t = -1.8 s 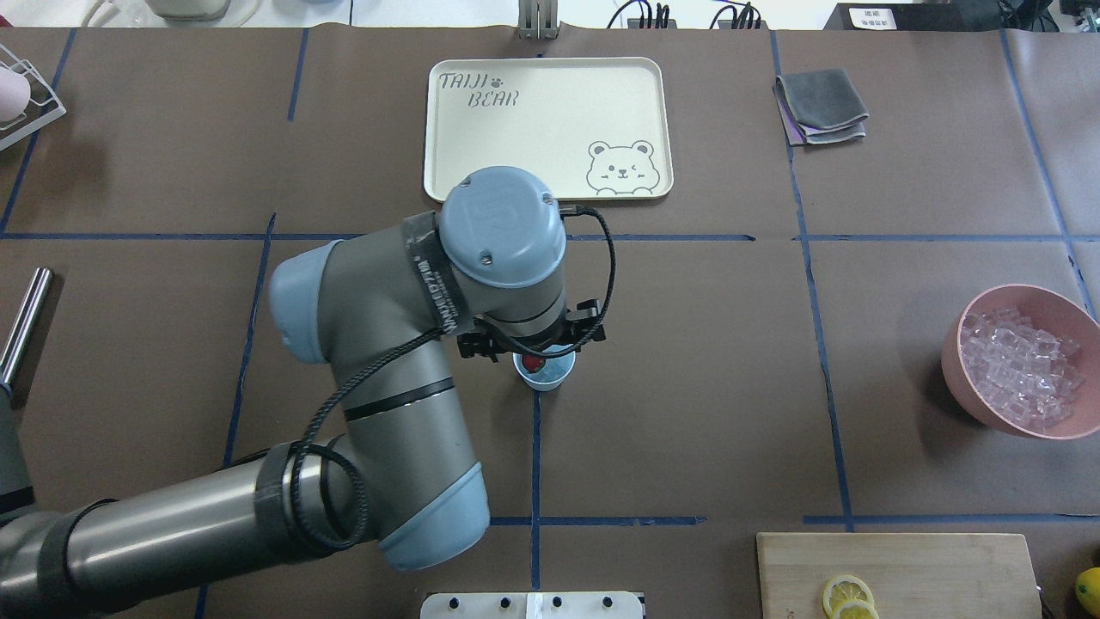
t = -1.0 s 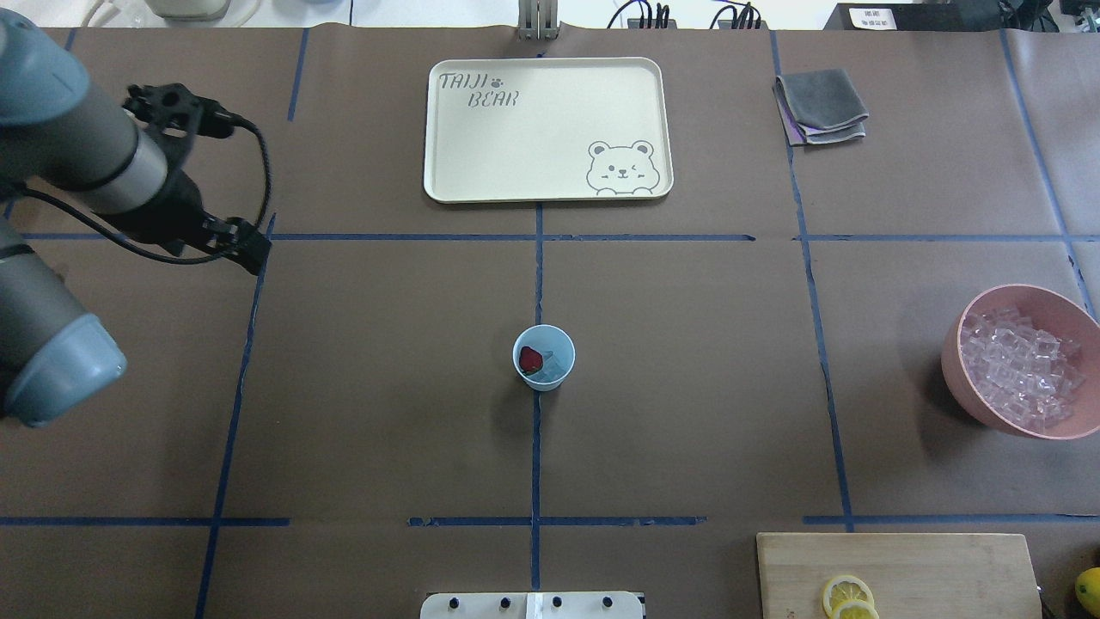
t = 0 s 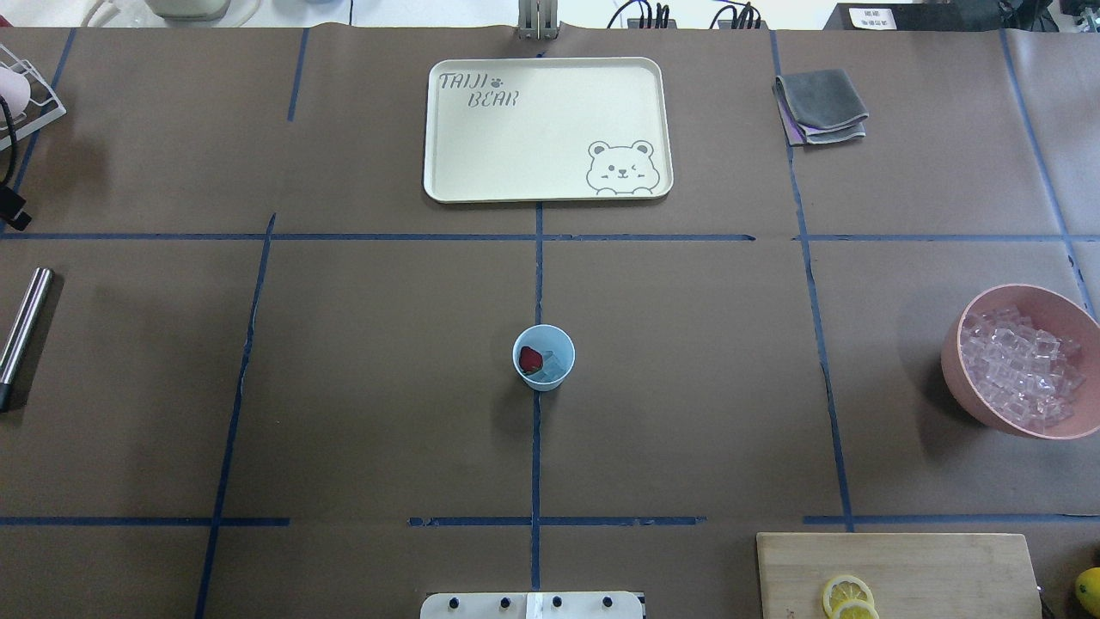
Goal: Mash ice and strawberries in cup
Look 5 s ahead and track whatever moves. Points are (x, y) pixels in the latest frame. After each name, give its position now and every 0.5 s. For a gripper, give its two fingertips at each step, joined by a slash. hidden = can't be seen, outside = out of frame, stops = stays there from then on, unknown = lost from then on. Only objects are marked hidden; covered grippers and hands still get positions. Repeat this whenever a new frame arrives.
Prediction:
steel muddler with black tip: (22, 337) (22, 337) (22, 337) (22, 337) (24, 335) (34, 322) (99, 266) (194, 229) (295, 235) (385, 265) (474, 295)
robot's left gripper: outside/(29, 225) outside/(29, 237) outside/(46, 273) (16, 288)/(65, 298) (31, 296)/(64, 303) (58, 280)/(73, 284) (128, 223)/(140, 232) (215, 171)/(222, 184) (334, 198)/(338, 216) (453, 235)/(456, 258) (517, 260)/(524, 285)

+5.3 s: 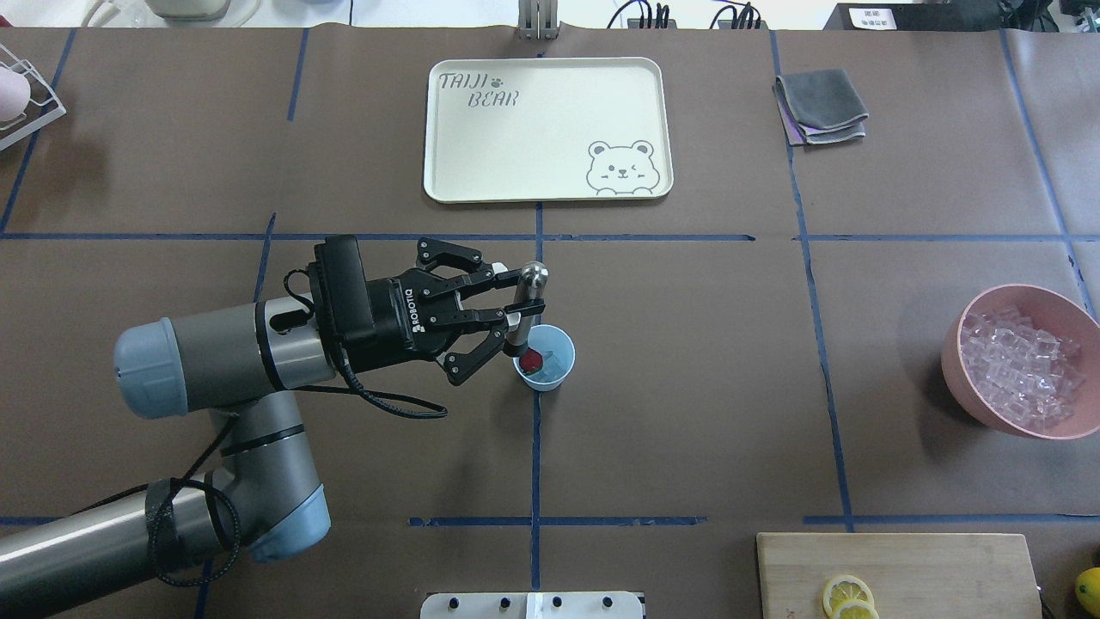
steel muddler with black tip: (524, 311) (552, 327) (560, 336) (564, 339) (569, 336) (579, 322) (583, 276) (561, 276) (485, 321) (341, 317) (163, 260)
robot's left gripper: (538, 276)/(546, 302) (566, 293)/(575, 318) (573, 311)/(583, 335) (580, 313)/(590, 336) (586, 320)/(595, 343) (599, 294)/(609, 319) (600, 226)/(613, 249) (575, 213)/(596, 233) (495, 251)/(519, 265) (355, 253)/(380, 260) (167, 207)/(196, 208)

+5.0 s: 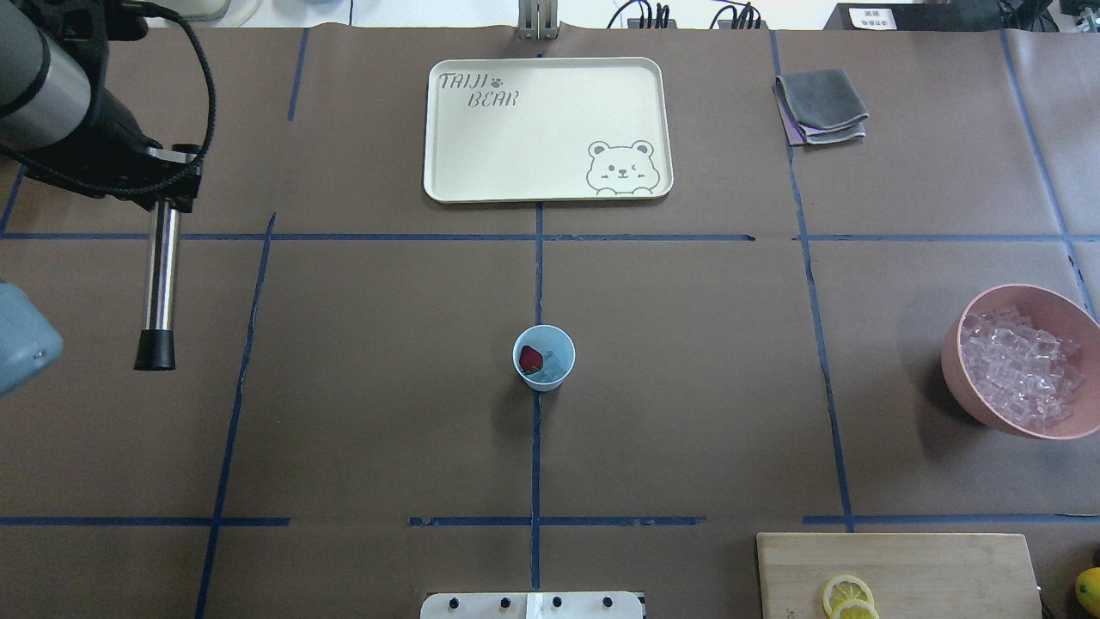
steel muddler with black tip: (163, 260) (67, 238) (34, 260) (8, 287) (0, 298) (8, 308) stops
robot's left gripper: (167, 207)/(196, 208) (71, 190)/(98, 191) (30, 212)/(53, 214) (14, 244)/(34, 246) (2, 265)/(22, 267) (2, 266)/(25, 268) outside/(53, 267) outside/(18, 236) outside outside outside

